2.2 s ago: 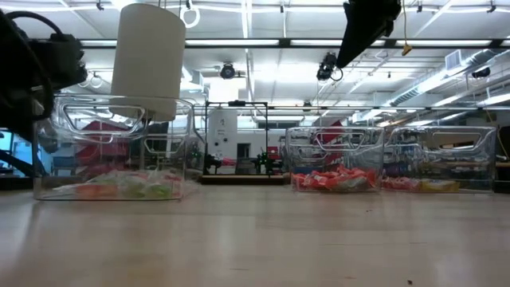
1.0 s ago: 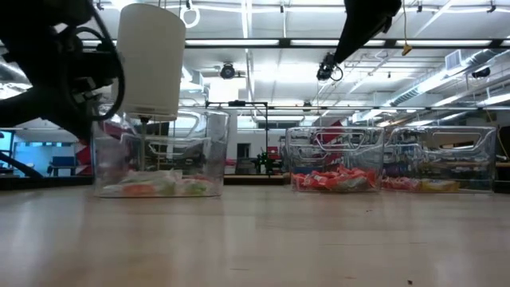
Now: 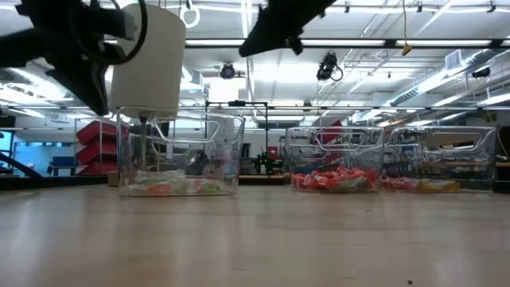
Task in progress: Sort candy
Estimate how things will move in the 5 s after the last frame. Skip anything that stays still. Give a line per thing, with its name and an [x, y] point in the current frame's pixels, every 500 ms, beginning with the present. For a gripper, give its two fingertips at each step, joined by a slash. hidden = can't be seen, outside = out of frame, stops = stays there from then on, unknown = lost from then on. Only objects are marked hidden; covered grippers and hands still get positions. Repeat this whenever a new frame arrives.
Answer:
clear bin with green and orange candies: [181, 153] [181, 153] [181, 153] [181, 153] [187, 154] [205, 155] [225, 156] [232, 156] stops
robot's left gripper: [105, 116]/[105, 116] [127, 61]/[127, 61] [130, 45]/[130, 45] [126, 52]/[126, 52] [124, 60]/[124, 60] [124, 60]/[124, 60] [124, 62]/[124, 62] [124, 65]/[124, 65] [140, 85]/[140, 85] [159, 113]/[159, 113] [173, 150]/[173, 150]
robot's right gripper: [243, 54]/[243, 54] [224, 84]/[224, 84] [194, 108]/[194, 108] [202, 123]/[202, 123] [212, 139]/[212, 139] [231, 148]/[231, 148] [251, 149]/[251, 149] [251, 141]/[251, 141] [256, 82]/[256, 82] [298, 21]/[298, 21] [307, 21]/[307, 21]

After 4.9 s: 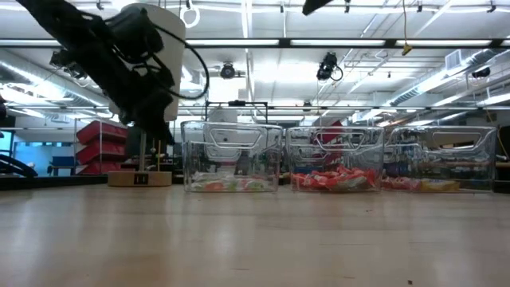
clear bin with green and orange candies: [232, 156] [235, 157] [240, 157] stops
robot's left gripper: [173, 143]/[173, 143] [187, 155]/[187, 155] [193, 151]/[193, 151] [195, 155]/[195, 155] [165, 152]/[165, 152] [186, 121]/[186, 121] [195, 134]/[195, 134] [192, 132]/[192, 132] [177, 104]/[177, 104] [162, 39]/[162, 39] [163, 38]/[163, 38]
robot's right gripper: [304, 11]/[304, 11] [314, 51]/[314, 51] [311, 51]/[311, 51] [311, 51]/[311, 51] [311, 46]/[311, 46] [310, 44]/[310, 44] [308, 43]/[308, 43] [308, 43]/[308, 43] [307, 33]/[307, 33] [307, 61]/[307, 61] [308, 121]/[308, 121]

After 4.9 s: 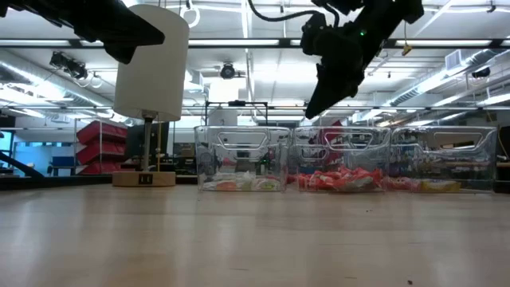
robot's left gripper: [163, 38]/[163, 38] [163, 39]/[163, 39] [163, 39]/[163, 39] [158, 36]/[158, 36] [157, 36]/[157, 36] [160, 37]/[160, 37] [160, 37]/[160, 37] [162, 31]/[162, 31] outside outside outside
robot's right gripper: [308, 116]/[308, 116] [306, 127]/[306, 127] [306, 120]/[306, 120] [347, 68]/[347, 68] [409, 89]/[409, 89] [434, 129]/[434, 129] [427, 129]/[427, 129] [402, 94]/[402, 94] outside outside outside

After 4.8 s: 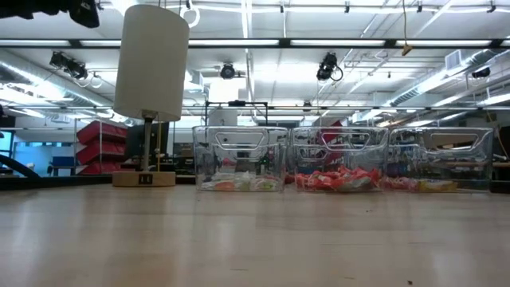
robot's left gripper: outside outside outside [101, 65]/[101, 65] [114, 77]/[114, 77] stops
robot's right gripper: outside outside outside [433, 7]/[433, 7] [421, 49]/[421, 49] stops

